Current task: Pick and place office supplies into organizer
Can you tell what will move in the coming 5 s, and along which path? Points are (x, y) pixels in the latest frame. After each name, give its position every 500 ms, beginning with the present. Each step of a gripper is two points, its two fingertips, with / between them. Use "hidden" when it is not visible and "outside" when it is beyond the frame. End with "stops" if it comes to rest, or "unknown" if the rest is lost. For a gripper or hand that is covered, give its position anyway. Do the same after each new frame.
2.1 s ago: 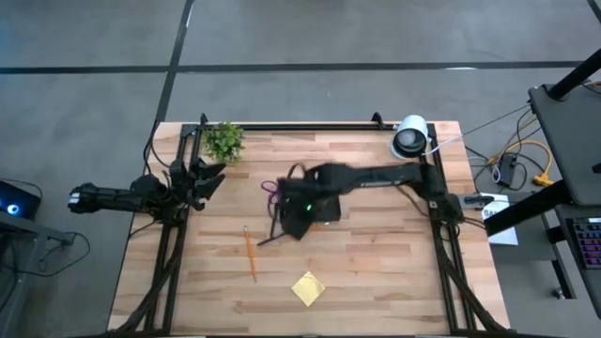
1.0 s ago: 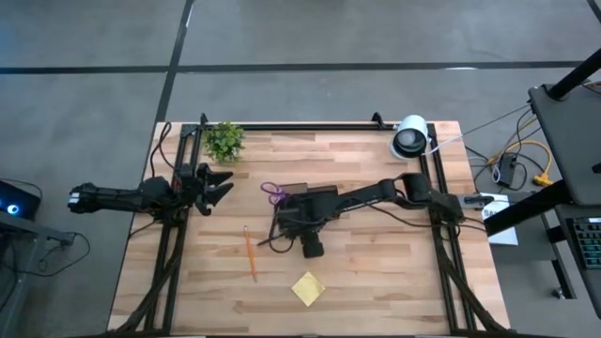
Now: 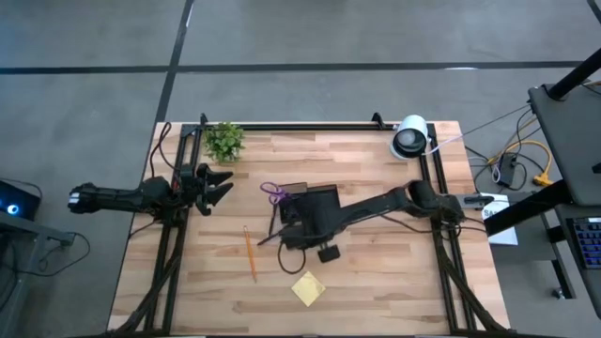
orange pencil: hidden (323, 180) (320, 167) hidden hidden (293, 161) (294, 151) stops
robot's left gripper: (232, 174)/(233, 184) (231, 172)/(231, 182) (230, 172)/(230, 182) (231, 172)/(231, 182) (231, 173)/(231, 182) (231, 173)/(231, 182) (228, 168)/(229, 177) (218, 154)/(222, 158) stops
robot's right gripper: (318, 230)/(318, 230) (320, 182)/(320, 182) (317, 169)/(317, 169) (315, 179)/(315, 179) (306, 184)/(305, 182) (307, 180)/(305, 176) (310, 153)/(312, 151) (311, 137)/(313, 130) (314, 143)/(315, 136) (321, 151)/(322, 145) (318, 157)/(318, 152)

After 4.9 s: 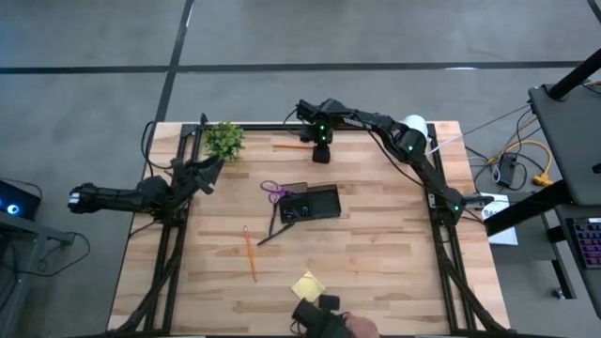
orange pencil: (294, 146) (293, 150) (291, 153) (289, 154) (286, 155) (284, 155) (297, 158) (318, 172) (316, 176) (302, 186) (291, 194)
robot's right gripper: (318, 156)/(319, 150) (319, 156)/(319, 155) (322, 152)/(322, 152) (328, 146)/(328, 146) (317, 145)/(317, 145) (313, 139)/(313, 138) (329, 141)/(329, 141) (341, 154)/(341, 154) (336, 158)/(335, 158) (322, 165)/(322, 165) (312, 178)/(312, 178)

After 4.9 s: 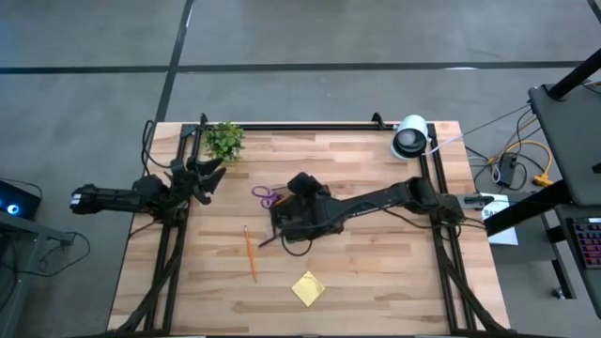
orange pencil: (291, 194) (292, 194) (293, 194) (293, 194) (293, 194) (293, 194) (293, 194) (294, 194) (297, 192) (304, 178) (309, 170)
black mesh desk organizer: (301, 205) (301, 205) (301, 205) (301, 205) (301, 205) (301, 205) (301, 205) (301, 204) (301, 202) (309, 191) (314, 185)
purple scissors: (268, 196) (268, 196) (268, 196) (268, 196) (268, 196) (268, 196) (268, 196) (268, 196) (270, 193) (281, 173) (287, 161)
robot's left gripper: (222, 160)/(225, 168) (220, 158)/(223, 166) (220, 158)/(224, 167) (220, 158)/(223, 166) (222, 161)/(220, 166) (237, 190)/(232, 199) (235, 230)/(227, 239) (243, 233)/(239, 241) stops
robot's right gripper: (312, 177)/(312, 177) (319, 174)/(319, 174) (317, 177)/(314, 174) (321, 182)/(317, 174) (337, 245)/(338, 235) (307, 287)/(313, 280) (303, 287)/(303, 276) (289, 253)/(287, 244) (270, 239)/(269, 230) (285, 208)/(285, 199) (285, 234)/(283, 225)

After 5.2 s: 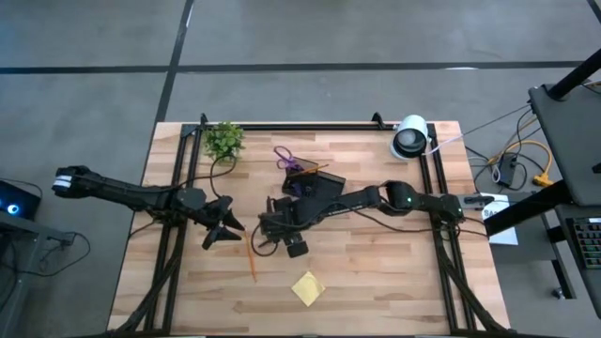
black pen: (277, 236) (277, 234) hidden hidden (304, 163) (310, 163) (315, 163) (317, 163) (308, 166) hidden (300, 170)
robot's left gripper: (245, 230)/(242, 238) (245, 230)/(242, 238) (246, 227)/(243, 235) (247, 223)/(242, 231) (244, 217)/(239, 225) (247, 218)/(241, 226) (251, 218)/(247, 226) (253, 220)/(249, 228) (252, 220)/(248, 228) (251, 221)/(247, 229) (250, 226)/(246, 234)
robot's right gripper: (286, 236)/(283, 227) (290, 235)/(289, 232) (299, 225)/(298, 225) (310, 192)/(310, 192) (314, 156)/(314, 156) (324, 159)/(324, 159) (336, 150)/(336, 149) (326, 154)/(326, 154) (319, 161)/(318, 160) (317, 170)/(315, 166) (297, 222)/(299, 215)

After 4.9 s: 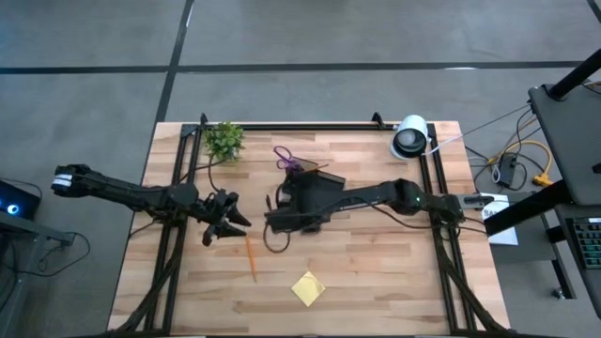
black pen: (271, 214) (271, 214) (271, 214) (271, 214) hidden hidden (294, 158) (296, 167) (300, 179) stops
robot's left gripper: (250, 224)/(245, 232) (248, 232)/(244, 241) (234, 222)/(226, 232) (198, 201)/(188, 212) (199, 197)/(190, 207) (215, 202)/(209, 213) (232, 203)/(229, 213) (242, 179)/(240, 185) (271, 166)/(267, 169) (289, 159)/(283, 165) (286, 149)/(281, 154)
robot's right gripper: (306, 195)/(305, 188) (273, 230)/(278, 227) (270, 220)/(278, 216) (268, 219)/(276, 214) (282, 221)/(283, 220) (287, 226)/(287, 225) (292, 179)/(293, 179) (300, 182)/(301, 182) stops

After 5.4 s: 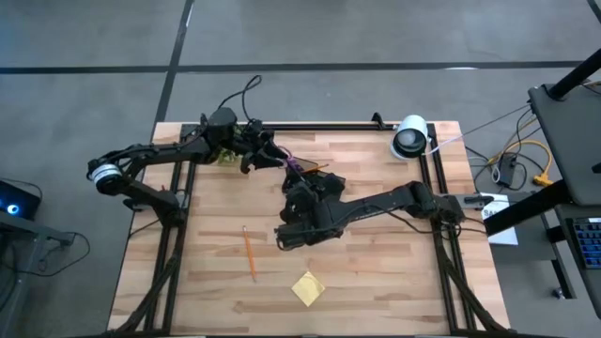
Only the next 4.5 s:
black pen: (300, 177) (300, 175) (299, 174) (295, 167) (291, 155) (293, 158) (298, 166) stops
robot's left gripper: (287, 153)/(283, 159) (294, 157)/(289, 164) (294, 161)/(293, 163) (293, 154)/(293, 156) (293, 148)/(293, 150) (289, 156)/(289, 158) (293, 150)/(293, 164) (248, 188)/(245, 203) (234, 200)/(232, 213) (237, 199)/(236, 211)
robot's right gripper: (305, 182)/(305, 181) (305, 180)/(305, 180) (305, 181)/(305, 180) (305, 194)/(310, 189) (323, 246)/(330, 240) (330, 254)/(338, 249) (322, 266)/(328, 259) (301, 271)/(303, 264) (312, 286)/(310, 278) (310, 284)/(306, 277)

